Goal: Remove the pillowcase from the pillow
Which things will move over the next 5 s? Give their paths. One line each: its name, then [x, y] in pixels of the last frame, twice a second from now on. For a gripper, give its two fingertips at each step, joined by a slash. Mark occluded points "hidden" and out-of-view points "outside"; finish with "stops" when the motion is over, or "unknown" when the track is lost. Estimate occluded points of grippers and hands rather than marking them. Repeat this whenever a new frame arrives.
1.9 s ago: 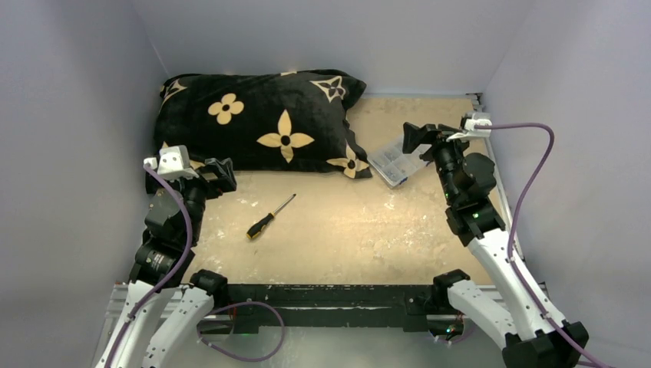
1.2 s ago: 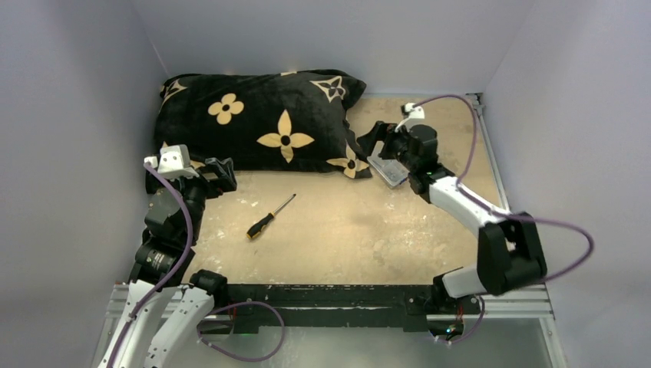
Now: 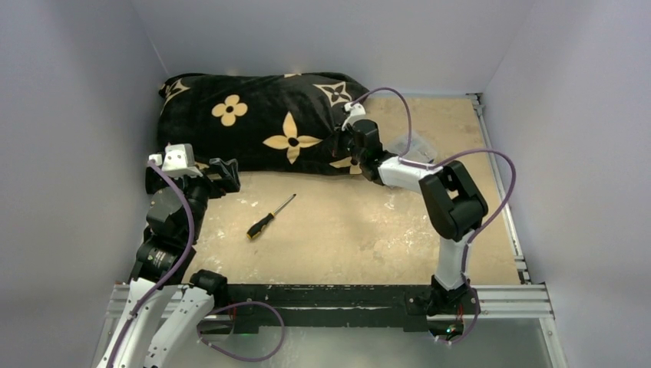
black flower-patterned pillowcase: [259, 124] [254, 154] [250, 178] [256, 187] [259, 190] [259, 190] [264, 190] [336, 134] [362, 116] [325, 147] [305, 172]
black and yellow screwdriver: [271, 217] [271, 217] hidden hidden hidden hidden hidden hidden [288, 227] stops
robot's left gripper: [201, 163]/[235, 160] [201, 163]/[236, 159] [193, 165]/[228, 158] [196, 169]/[230, 161] [210, 184]/[241, 174] stops
robot's right gripper: [325, 141]/[325, 141] [289, 180]/[289, 180] [260, 223]/[274, 207] [285, 147]/[308, 130] [291, 128]/[310, 115] [277, 155]/[286, 145] [281, 136]/[281, 136] [326, 78]/[326, 78] [356, 54]/[356, 53] [266, 139]/[269, 138] [256, 112]/[282, 96]

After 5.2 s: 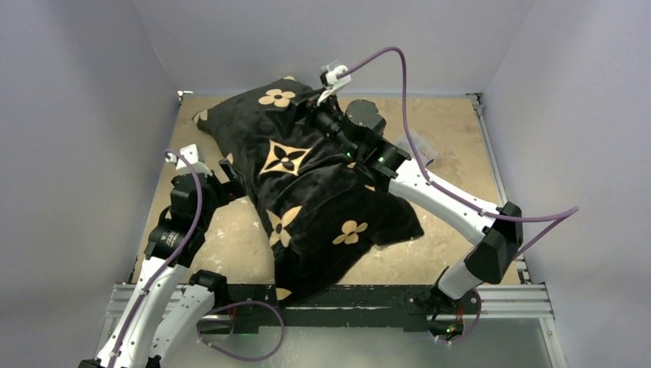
black flower-patterned pillowcase: [305, 186] [305, 186] [301, 179] [287, 160] stops
robot's left gripper: [213, 185]/[243, 176] [224, 183]/[253, 175] [230, 183]/[258, 176] [237, 183]/[264, 178] [247, 187]/[274, 185] [249, 179]/[276, 179] [248, 182]/[276, 182] [257, 185]/[284, 187] [290, 183]/[318, 191] [287, 180]/[314, 187] [244, 172]/[263, 165]
robot's right gripper: [268, 109]/[296, 94] [310, 169]/[336, 163] [309, 165]/[314, 164] [300, 137]/[311, 134] [314, 144]/[339, 138] [305, 174]/[328, 166] [306, 179]/[316, 176] [321, 187]/[321, 187] [328, 198]/[328, 198] [330, 202]/[330, 202] [332, 204]/[332, 204]

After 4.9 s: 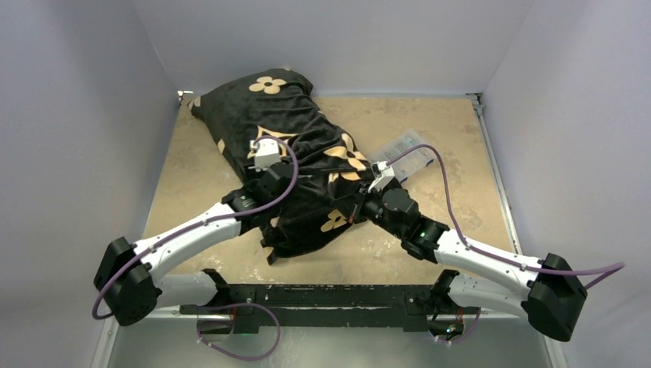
robot's left gripper: [263, 176]/[283, 173] [257, 181]/[276, 175] [266, 186]/[284, 182] [267, 188]/[286, 184] [269, 189]/[288, 184] [273, 185]/[296, 181] [313, 177]/[337, 180] [325, 187]/[343, 189] [310, 180]/[334, 181] [325, 185]/[333, 185] [308, 166]/[308, 166]
robot's right gripper: [332, 202]/[332, 202] [329, 205]/[337, 204] [302, 166]/[329, 167] [305, 174]/[331, 179] [331, 193]/[333, 194] [339, 205]/[339, 205] stops

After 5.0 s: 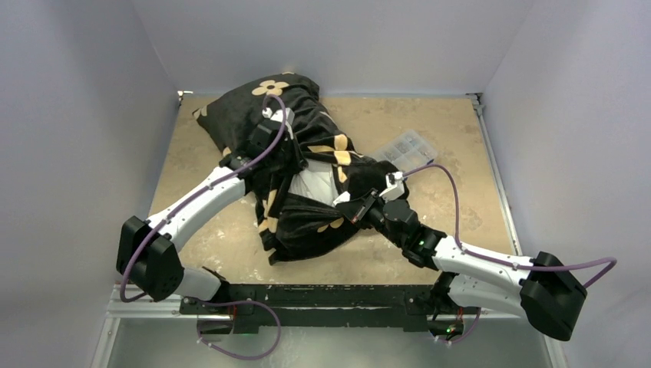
black flower-patterned pillowcase: [292, 165] [288, 165] [274, 168] [275, 168] [275, 168] [275, 168] [275, 168] [275, 168] [274, 168] [269, 167] [264, 166]
white pillow: [292, 165] [289, 163] [274, 165] [275, 166] [275, 166] [275, 166] [275, 166] [275, 166] [275, 166] [270, 165] [266, 164]
robot's left gripper: [304, 163]/[305, 163] [284, 156]/[285, 156] [279, 161]/[280, 161] [292, 166]/[293, 166] [294, 166]/[295, 166] [294, 167]/[295, 167] [295, 169]/[296, 169] [296, 170]/[297, 170] [294, 172]/[294, 172] [277, 166]/[278, 166] [267, 160]/[267, 159]
robot's right gripper: [338, 206]/[338, 206] [342, 197]/[342, 198] [319, 175]/[337, 176] [299, 180]/[323, 181] [296, 168]/[321, 170] [299, 164]/[322, 166] [298, 174]/[322, 175] [297, 175]/[322, 178] [302, 182]/[326, 186] [317, 197]/[331, 201] [319, 199]/[319, 199]

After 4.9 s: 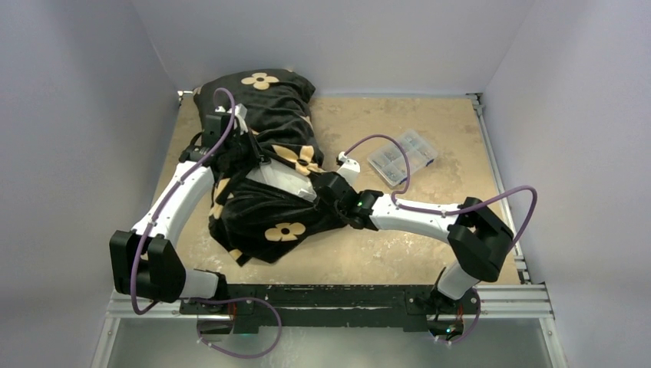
white pillow: [267, 164] [264, 164] [266, 164] [268, 165] [269, 165] [269, 165] [268, 164] [265, 162] [264, 159] [267, 154] [277, 153]
robot's left gripper: [267, 159]/[268, 159] [253, 157]/[254, 156] [265, 155]/[280, 152] [298, 179]/[318, 181] [295, 180]/[318, 181] [302, 185]/[312, 186] [297, 168]/[297, 168] [274, 155]/[275, 155] [259, 151]/[259, 151] [238, 141]/[238, 141] [289, 143]/[289, 143]
robot's right gripper: [318, 199]/[320, 199] [320, 192]/[320, 192] [322, 196]/[322, 196] [321, 197]/[321, 197] [320, 199]/[321, 199] [323, 201]/[323, 201] [326, 194]/[326, 194] [325, 188]/[325, 188] [328, 182]/[329, 182] [343, 176]/[343, 176] [342, 173]/[360, 176]

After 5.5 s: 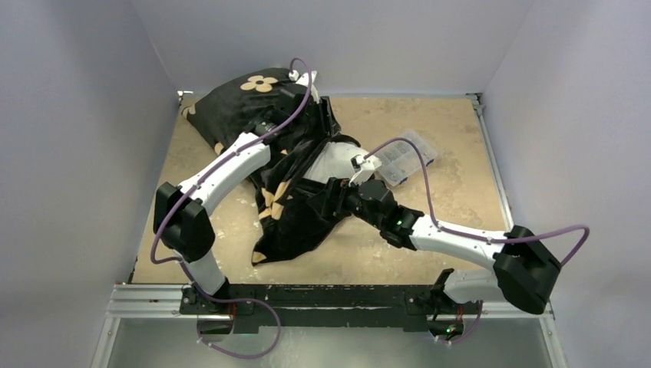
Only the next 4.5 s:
black flower-patterned pillowcase: [276, 160] [276, 161] [277, 162] [277, 162] [279, 145] [279, 138] [277, 146] [279, 153] stops
white pillow: [286, 153] [287, 156] [289, 157] [289, 158] [292, 138] [291, 127] [292, 141] [294, 152] [300, 163] [300, 164]
robot's left gripper: [327, 129]/[340, 128] [305, 155]/[321, 157] [319, 177]/[336, 184] [324, 177]/[325, 178] [320, 122]/[320, 122] [316, 95]/[316, 95] [321, 130]/[321, 130] [325, 143]/[325, 143] [317, 146]/[334, 144] [275, 181]/[297, 180]
robot's right gripper: [309, 199]/[331, 196] [314, 204]/[315, 204] [315, 211]/[315, 211] [317, 212]/[317, 212] [319, 214]/[319, 214] [320, 220]/[320, 220] [325, 199]/[325, 199] [332, 185]/[342, 187] [337, 184]/[355, 187] [332, 197]/[349, 200]

